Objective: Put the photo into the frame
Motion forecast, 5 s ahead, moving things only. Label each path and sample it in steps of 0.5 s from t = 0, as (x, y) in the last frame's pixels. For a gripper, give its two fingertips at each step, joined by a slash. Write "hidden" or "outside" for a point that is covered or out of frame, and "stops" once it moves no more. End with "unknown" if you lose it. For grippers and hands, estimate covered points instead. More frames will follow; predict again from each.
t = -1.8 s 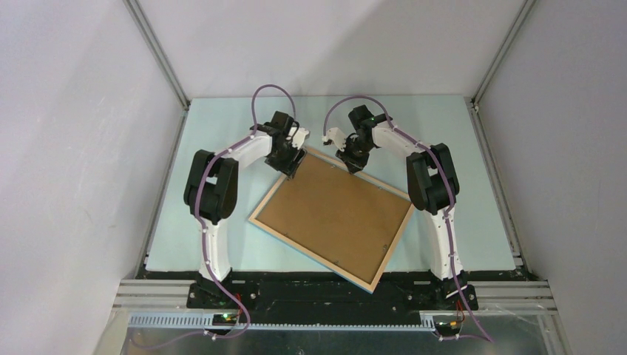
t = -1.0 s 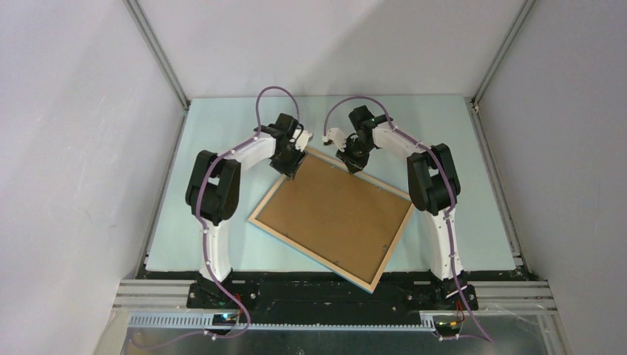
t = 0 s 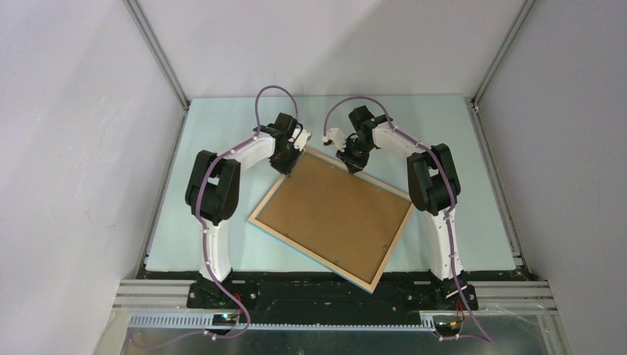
blue picture frame with photo: (334, 213) (334, 213) (334, 213) (334, 213) (334, 213) (334, 213) (333, 210) (332, 207) (330, 200) (329, 196) (330, 194)
robot's left gripper: (285, 173)/(289, 176) (277, 168)/(293, 177) (267, 173)/(285, 182) (262, 180)/(279, 187) (264, 182)/(280, 188) (265, 182)/(281, 188) (266, 185)/(281, 191) (273, 191)/(275, 192) (263, 195)/(264, 195) (265, 196)/(266, 196) (269, 196)/(270, 196)
robot's right gripper: (351, 173)/(352, 171) (351, 173)/(352, 170) (354, 181)/(358, 171) (378, 190)/(385, 180) (403, 193)/(409, 188) (402, 194)/(408, 189) (403, 196)/(406, 193) (402, 194)/(403, 192) (383, 164)/(384, 163) (365, 150)/(377, 139) (390, 158)/(411, 152)

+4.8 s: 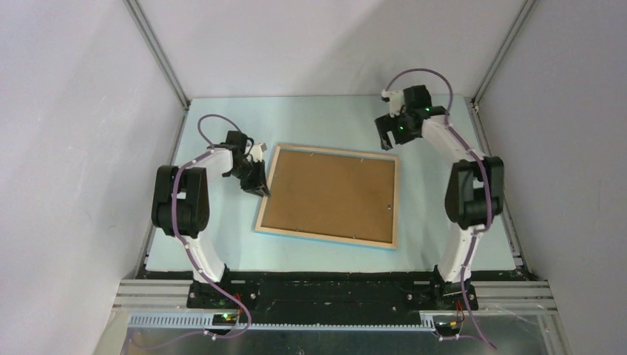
robot's right gripper: (383, 147)/(403, 139) (389, 193)/(408, 190) (389, 203)/(406, 199) (390, 208)/(406, 203) (391, 207)/(407, 203) (391, 206)/(405, 203) stops

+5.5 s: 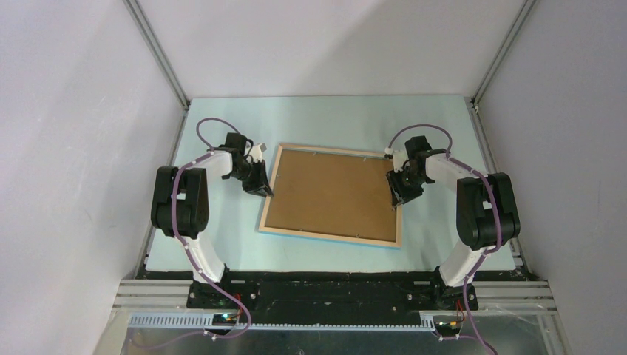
robot's left gripper: (271, 196)/(273, 196) (271, 196)/(273, 196) (271, 196)/(273, 196) (271, 196)/(272, 196) (268, 196)/(277, 195) (260, 193)/(277, 192) (239, 174)/(262, 177) (236, 176)/(260, 182) stops
robot's right gripper: (393, 206)/(401, 203) (393, 207)/(401, 203) (393, 207)/(404, 203) (387, 198)/(400, 192) (362, 214)/(370, 200) (356, 236)/(362, 219) (353, 232)/(360, 212) (350, 241)/(355, 221) (351, 247)/(355, 228) (349, 246)/(352, 229) (351, 245)/(353, 233)

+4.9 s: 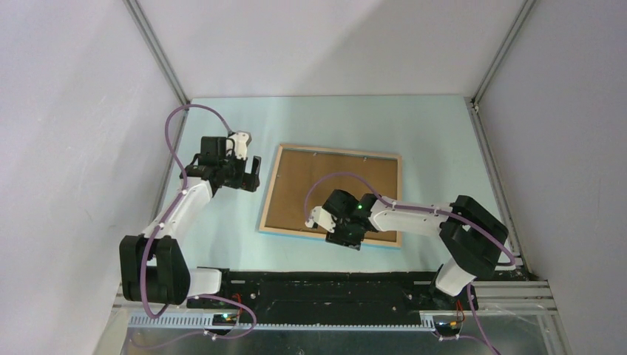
blue picture frame with photo: (332, 194) (332, 194) (333, 193) (334, 186) (333, 174) (335, 172) (337, 171) (338, 169) (335, 170) (335, 173) (335, 177)
robot's left gripper: (233, 177)/(258, 183) (233, 177)/(258, 183) (232, 175)/(257, 182) (253, 174)/(273, 195) (286, 181)/(296, 210) (299, 180)/(303, 202) (306, 185)/(307, 193) (308, 185)/(308, 191) (305, 182)/(306, 188) (302, 178)/(303, 184) (299, 180)/(299, 186)
robot's right gripper: (351, 246)/(353, 233) (351, 244)/(352, 234) (351, 241)/(352, 238) (349, 229)/(350, 226) (345, 205)/(347, 202) (350, 202)/(351, 199) (352, 200)/(353, 197) (355, 197)/(359, 190) (365, 187)/(377, 166) (373, 193)/(385, 164) (369, 190)/(379, 160)

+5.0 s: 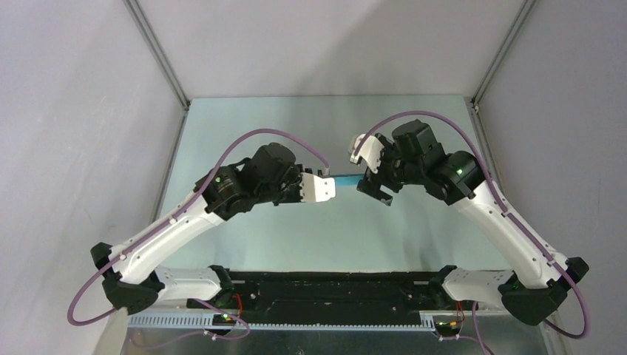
blue picture frame with photo: (335, 177) (335, 179) (335, 179) (337, 179) (344, 177) (350, 174) (350, 174) (350, 176) (342, 171) (335, 166) (327, 162)
robot's left gripper: (298, 180)/(299, 186) (297, 179)/(298, 185) (297, 177)/(297, 184) (305, 155)/(310, 183) (314, 154)/(318, 185) (325, 155)/(327, 175) (328, 159)/(329, 170) (330, 167)/(330, 174) (332, 165)/(333, 171) (333, 148)/(337, 152) (317, 136)/(322, 137)
robot's right gripper: (368, 191)/(378, 161) (368, 188)/(374, 166) (371, 185)/(372, 178) (372, 184)/(373, 177) (380, 182)/(381, 175) (381, 180)/(382, 173) (381, 180)/(383, 173) (380, 179)/(385, 163) (396, 161)/(415, 138) (417, 145)/(443, 131) (412, 149)/(435, 141)

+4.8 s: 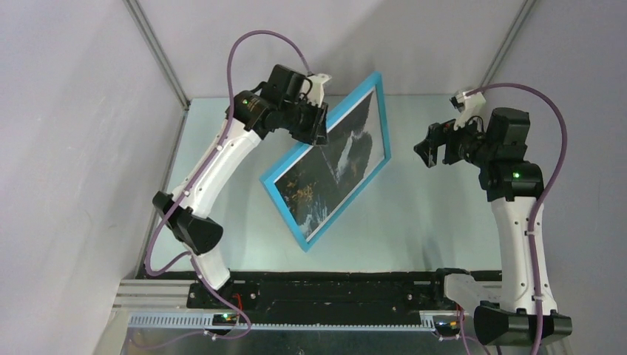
blue picture frame with photo: (330, 163) (323, 160) (322, 162) (328, 168) (331, 173) (335, 178) stops
robot's left gripper: (322, 139)/(327, 141) (309, 136)/(314, 136) (297, 143)/(301, 141) (296, 162)/(299, 159) (297, 168)/(301, 164) (296, 183)/(307, 174) (287, 183)/(305, 172) (280, 182)/(299, 172) (259, 163)/(280, 153) (216, 138)/(242, 128) (196, 149)/(226, 142)
robot's right gripper: (416, 147)/(441, 137) (406, 155)/(427, 149) (395, 160)/(413, 159) (380, 176)/(395, 180) (368, 177)/(381, 182) (373, 177)/(385, 182) (375, 177)/(389, 182) (379, 176)/(395, 179) (395, 161)/(417, 160) (418, 148)/(446, 146) (438, 151)/(466, 154)

